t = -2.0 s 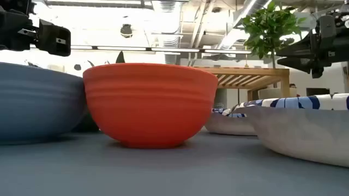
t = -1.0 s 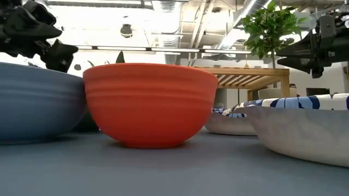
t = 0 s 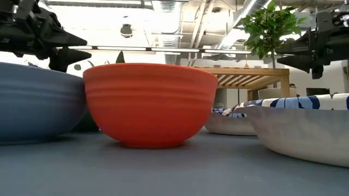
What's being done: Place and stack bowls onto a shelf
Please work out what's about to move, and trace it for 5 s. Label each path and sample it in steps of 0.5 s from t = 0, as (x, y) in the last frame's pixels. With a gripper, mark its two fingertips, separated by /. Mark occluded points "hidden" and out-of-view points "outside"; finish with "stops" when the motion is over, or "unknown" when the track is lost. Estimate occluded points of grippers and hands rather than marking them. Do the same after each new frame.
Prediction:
robot's left gripper: (91, 55)/(87, 45) (91, 59)/(91, 49) (85, 65)/(90, 57) (86, 63)/(91, 55) (91, 30)/(88, 16) outside (87, 2)/outside (93, 9)/outside (93, 11)/outside (93, 12)/outside (92, 19)/(90, 7)
robot's right gripper: (274, 52)/(276, 61) (276, 52)/(280, 62) (280, 25)/(283, 35) (274, 14)/(280, 19) outside outside (311, 57)/(312, 61) (322, 87)/(319, 86) (327, 112)/(322, 104) (320, 115)/(317, 106) (320, 115)/(317, 106)

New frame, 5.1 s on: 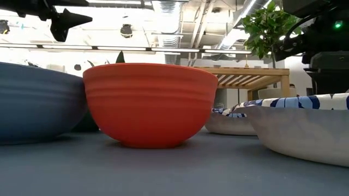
blue-patterned paper bowl: hidden hidden hidden hidden hidden (324, 82) (258, 7) (217, 0) (184, 45) (180, 53) (181, 54)
robot's left gripper: (93, 20)/(90, 7) (92, 29)/(91, 17) (92, 28)/(91, 17) (91, 30)/(91, 20) (91, 32)/(91, 21) (91, 32)/(91, 21) (91, 32)/(91, 22) (91, 34)/(91, 25) (90, 37)/(90, 28) stops
robot's right gripper: (320, 115)/(317, 106) (318, 115)/(314, 106) (317, 115)/(314, 107) (327, 131)/(322, 118) (329, 114)/(329, 113) (340, 77)/(340, 77) outside outside (189, 45)/(189, 45) (185, 55)/(185, 55) (185, 56)/(185, 55)

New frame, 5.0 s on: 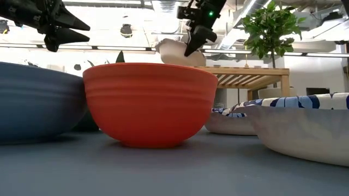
blue-patterned paper bowl: (181, 54) (176, 58) (174, 60) stops
blue-patterned paper bowl: (239, 121) (239, 121) (239, 121) (239, 121) (239, 121) (239, 121) (239, 121) (239, 121) (239, 121) (243, 109) (241, 68)
robot's right gripper: (185, 56)/(185, 55) (183, 55)/(182, 54) (181, 55)/(181, 52) (186, 53)/(184, 46) (210, 45)/(209, 46) (221, 79)/(221, 79) (229, 103)/(228, 103) (237, 121)/(235, 118) (240, 122)/(239, 121) (245, 110)/(245, 110) (255, 59)/(255, 59)

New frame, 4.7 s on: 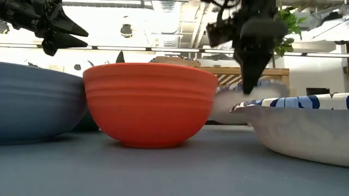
blue-patterned paper bowl: (246, 102) (238, 46) (205, 10) (185, 5) (175, 28) (172, 51) (175, 57) (176, 59) stops
robot's left gripper: (87, 45)/(88, 36) (87, 45)/(88, 36) (87, 45)/(88, 36) (86, 49)/(87, 41) (86, 49)/(87, 41) (85, 51)/(86, 44) stops
robot's right gripper: (247, 93)/(247, 93) (253, 26)/(253, 26) outside outside (177, 24)/(177, 24) (176, 52)/(176, 52) (179, 55)/(179, 55) (179, 55)/(179, 55) (177, 43)/(177, 44) (207, 6)/(209, 18) outside/(301, 6)

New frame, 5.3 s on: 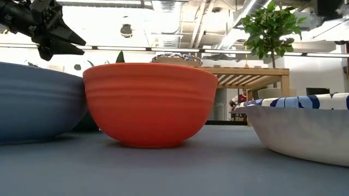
blue-patterned paper bowl: (330, 130) (329, 129) (327, 128) (315, 113) (267, 46) (200, 8) (181, 28) (178, 46) (179, 53) (178, 56) (178, 58)
robot's left gripper: (84, 53)/(86, 45) (84, 53)/(85, 45) (84, 53)/(85, 45) (83, 53)/(85, 46) (84, 53)/(85, 46) (84, 53)/(85, 46) (82, 57)/(83, 50) (81, 58)/(83, 52) stops
robot's right gripper: outside/(324, 21) outside outside outside (317, 29)/(316, 30) outside (178, 31)/(178, 31) (182, 54)/(182, 53) (183, 55)/(183, 54) (181, 38)/(180, 38) (200, 22)/(203, 28)

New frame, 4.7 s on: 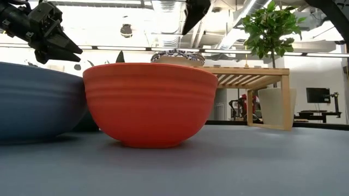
blue-patterned paper bowl: hidden hidden hidden hidden hidden hidden (302, 73) (209, 10) (195, 27) (182, 44) (180, 49)
robot's right gripper: (183, 35)/(183, 35) (215, 5)/(218, 16) outside outside outside outside (327, 35)/(326, 35) outside (181, 18)/(181, 18) (185, 42)/(185, 42) (184, 41)/(183, 41)

